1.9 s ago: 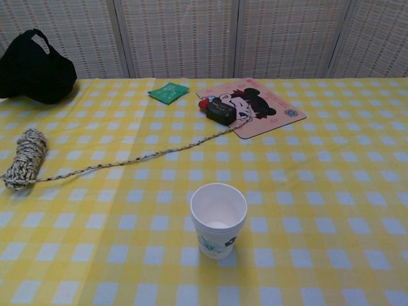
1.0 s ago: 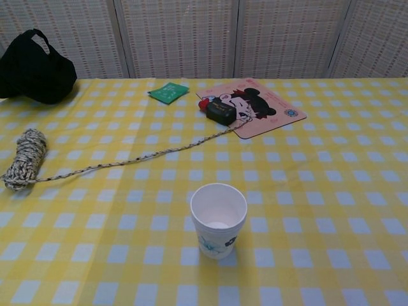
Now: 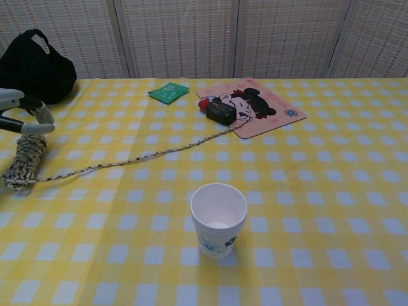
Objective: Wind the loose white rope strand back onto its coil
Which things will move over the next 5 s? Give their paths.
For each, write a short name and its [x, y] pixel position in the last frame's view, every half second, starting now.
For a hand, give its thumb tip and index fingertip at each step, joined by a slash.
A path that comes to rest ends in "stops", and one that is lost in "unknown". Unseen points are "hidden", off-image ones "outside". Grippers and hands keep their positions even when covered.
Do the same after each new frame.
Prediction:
white speckled rope coil: [27, 160] [30, 157] [33, 155] [34, 155] [34, 155] [35, 156] [40, 155] [44, 151] [48, 140] [54, 112] [61, 85]
left robot hand: [54, 128]/[52, 122] [38, 130]/[31, 131] [18, 132]/[15, 132] [5, 149]/[22, 129] [4, 164]/[34, 138] [7, 165]/[35, 144] [25, 164]/[37, 144] [34, 160]/[39, 142] [40, 148]/[43, 131] [51, 121]/[53, 101] [63, 93]/[61, 73]

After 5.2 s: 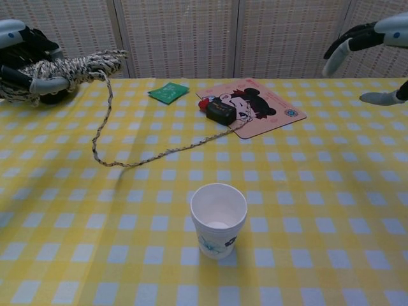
white speckled rope coil: [64, 75] [62, 72] [64, 78] [66, 82] [65, 84] [60, 86] [58, 88] [62, 90] [60, 92] [55, 93] [52, 95]
left robot hand: [68, 83]/[63, 63] [66, 80]/[59, 60] [67, 86]/[62, 64] [69, 90]/[65, 69] [69, 92]/[64, 72] [65, 93]/[60, 73] [64, 96]/[59, 75] [67, 98]/[62, 76] [66, 99]/[60, 78] [59, 101]/[54, 80] [56, 103]/[50, 81]
right robot hand: [361, 98]/[326, 75] [272, 103]/[249, 90] [246, 123]/[228, 112] [235, 132]/[220, 123] [225, 134]/[212, 128] [218, 138]/[207, 133] [228, 142]/[216, 139] [241, 143]/[230, 138] [242, 143]/[233, 138] [234, 145]/[226, 141] [233, 145]/[227, 142]

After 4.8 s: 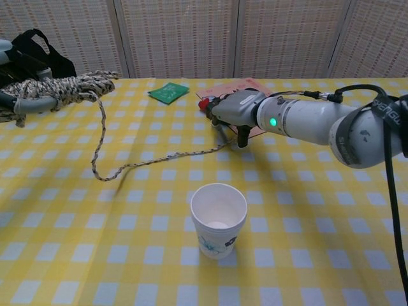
white speckled rope coil: [53, 94] [51, 95] [50, 94] [44, 72] [52, 59] [96, 59] [138, 54] [151, 21] [129, 3] [106, 0] [86, 0]
left robot hand: [57, 102]/[51, 81] [55, 103]/[50, 82] [54, 103]/[49, 81] [49, 80]/[43, 60] [59, 65]/[53, 47] [106, 63]/[95, 47] [147, 60]/[135, 40] [160, 26]/[142, 7] [133, 4]/[118, 0] [109, 0]/[96, 0] [90, 0]/[79, 0]
right robot hand: [233, 145]/[226, 142] [233, 145]/[229, 142] [233, 145]/[230, 140] [231, 131]/[229, 128] [221, 93]/[219, 90] [184, 28]/[182, 24] [165, 1]/[162, 0] [207, 0]/[203, 0] [211, 38]/[209, 35] [214, 79]/[214, 75] [213, 96]/[212, 93]

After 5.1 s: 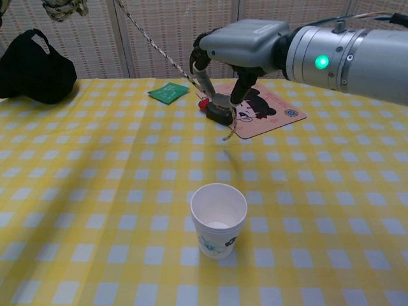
white speckled rope coil: [82, 0] [93, 22] [121, 55] [147, 68] [150, 37] [118, 5] [113, 0] [109, 0] [106, 0] [101, 0] [94, 0]
left robot hand: [86, 0]/[75, 0] [106, 27]/[92, 10] [128, 63]/[117, 41] [152, 80]/[142, 53] [156, 50]/[144, 18] [140, 6]/[121, 0] [126, 0]/[113, 0] [118, 0]/[106, 0] [113, 0]/[101, 0] [107, 0]/[96, 0] [100, 0]/[89, 0]
right robot hand: [213, 99]/[211, 95] [183, 41]/[182, 36] [162, 26]/[160, 21] [156, 25]/[154, 19] [175, 12]/[171, 6] [184, 40]/[184, 35] [180, 62]/[179, 58] [176, 79]/[175, 74] [177, 91]/[177, 87] [179, 102]/[178, 98] [192, 99]/[178, 73]

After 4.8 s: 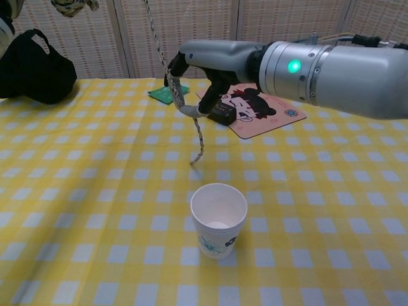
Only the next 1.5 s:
white speckled rope coil: [98, 0] [89, 0] [76, 0] [72, 0]
left robot hand: [103, 0]/[92, 0] [94, 0]/[84, 0] [85, 0]/[73, 0] [84, 0]/[70, 0]
right robot hand: [180, 109]/[179, 105] [208, 84]/[176, 24] [324, 61]/[293, 4] outside

